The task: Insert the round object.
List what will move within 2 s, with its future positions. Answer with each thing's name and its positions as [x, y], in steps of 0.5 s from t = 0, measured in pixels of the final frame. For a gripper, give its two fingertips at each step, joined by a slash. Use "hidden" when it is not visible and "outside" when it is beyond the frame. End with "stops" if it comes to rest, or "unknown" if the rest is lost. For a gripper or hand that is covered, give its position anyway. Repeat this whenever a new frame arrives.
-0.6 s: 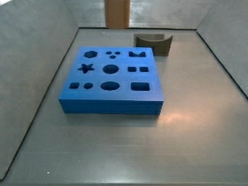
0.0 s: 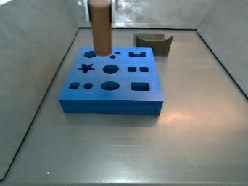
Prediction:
brown cylinder: [102, 28] [110, 46] [111, 53] [112, 59] [113, 66]
robot gripper: [88, 22]/[114, 23] [99, 42]/[121, 42] [100, 48]/[121, 49] [102, 55]/[122, 56] [103, 62]/[122, 63]

